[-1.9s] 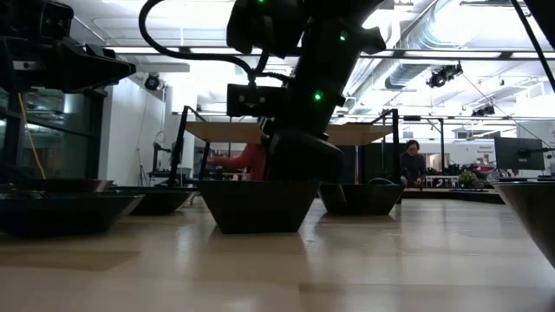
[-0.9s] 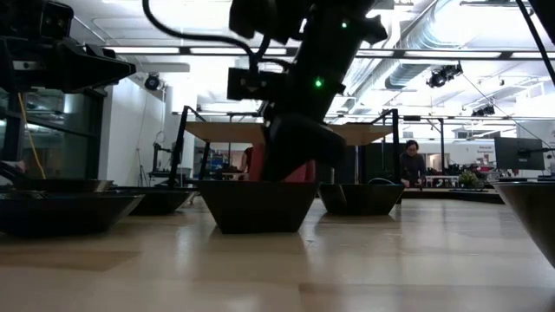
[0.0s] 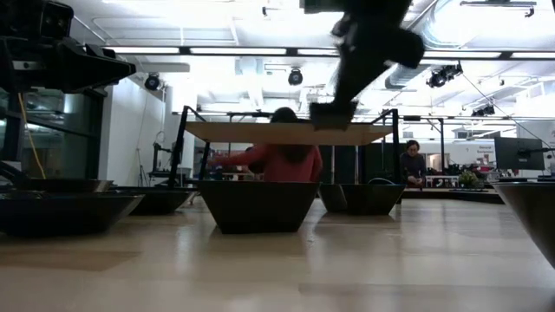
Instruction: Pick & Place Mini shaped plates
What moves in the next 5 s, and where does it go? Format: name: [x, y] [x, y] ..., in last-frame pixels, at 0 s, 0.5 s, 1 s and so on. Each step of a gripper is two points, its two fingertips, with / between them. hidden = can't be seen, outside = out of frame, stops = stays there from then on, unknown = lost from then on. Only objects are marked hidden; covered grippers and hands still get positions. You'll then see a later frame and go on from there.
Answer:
small black rectangular dish: [332, 115] [378, 88] [388, 84] [398, 84] [402, 81] [383, 71] [359, 84] [352, 105] [351, 115] [354, 120] [354, 120]
robot's right gripper: [337, 108]/[337, 108] [381, 81]/[381, 81] [393, 77]/[393, 77] [397, 79]/[397, 79] [405, 72]/[405, 72] [384, 68]/[384, 68] [357, 82]/[357, 81] [355, 103]/[355, 103] [357, 113]/[357, 112] stops

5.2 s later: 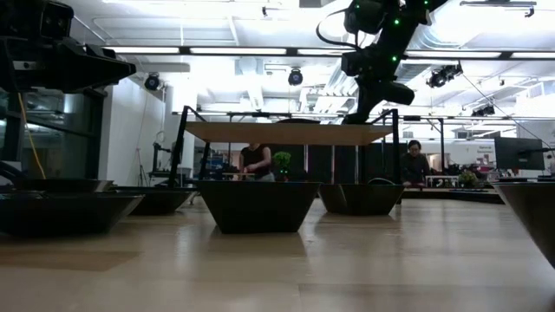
robot's right gripper: [359, 117]/[359, 116] [361, 116]/[358, 112] [359, 97]/[356, 93] [393, 77]/[388, 75] [443, 68]/[436, 69] [518, 72]/[507, 78] outside outside outside outside outside

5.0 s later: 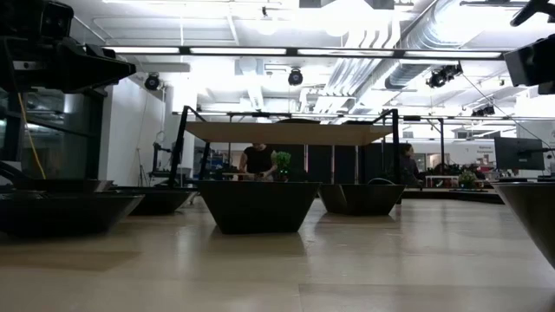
black flared mini bowl: hidden hidden hidden hidden hidden hidden hidden [527, 147] [422, 115] [317, 84] [266, 79]
robot's right gripper: outside outside outside outside outside outside outside outside [401, 64]/[401, 64] [318, 63]/[318, 63] [274, 74]/[274, 74]

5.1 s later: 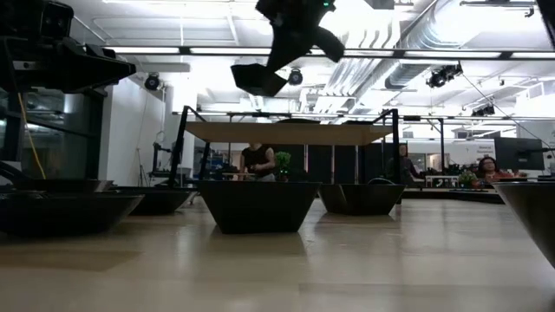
black flared mini bowl: [258, 80] [240, 97] [240, 106] [240, 111] [239, 111] [238, 113] [237, 117] stops
robot's right gripper: [268, 74]/[268, 74] [250, 91]/[250, 91] [249, 103]/[249, 103] [251, 104]/[251, 104] [250, 105]/[250, 105] [250, 106]/[250, 106] [250, 110]/[250, 110] [253, 112]/[251, 110] [253, 104]/[249, 100] [262, 82]/[257, 79] [284, 63]/[278, 62]

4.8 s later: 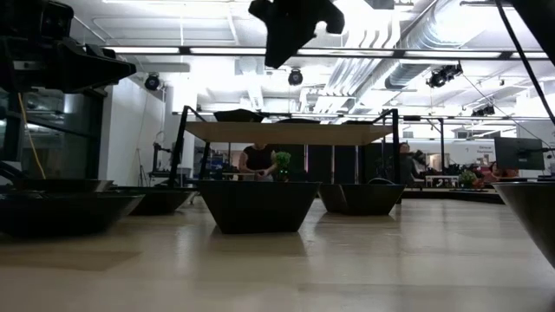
black faceted mini bowl: [361, 198] [361, 198] [361, 198] [361, 198] [361, 198] [361, 198] [361, 198] [361, 198] [361, 198] [353, 188] [330, 156]
robot's right gripper: [274, 68]/[269, 66] [295, 53]/[289, 54] [336, 37]/[330, 40] [357, 60]/[349, 62] [371, 130]/[361, 128] [382, 168]/[372, 163] [390, 183]/[380, 177] [387, 197]/[377, 191] [384, 196]/[381, 194] [375, 187]/[375, 187] [351, 151]/[351, 151]

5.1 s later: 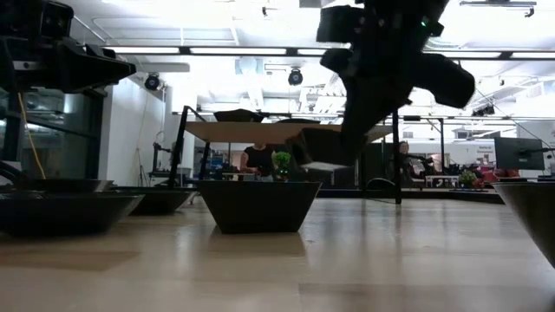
black faceted mini bowl: [325, 148] [299, 114] [277, 86] [258, 71] [246, 69] [245, 79] [242, 89] [240, 87] [262, 70] [314, 55] [327, 36]
robot's right gripper: [345, 144]/[345, 144] [309, 104]/[309, 104] [292, 81]/[292, 81] [269, 69]/[269, 69] [252, 67]/[252, 67] [247, 76]/[247, 76] [239, 90]/[239, 90] [239, 92]/[239, 92] [269, 63]/[269, 63] [330, 48]/[330, 48] [345, 32]/[345, 32]

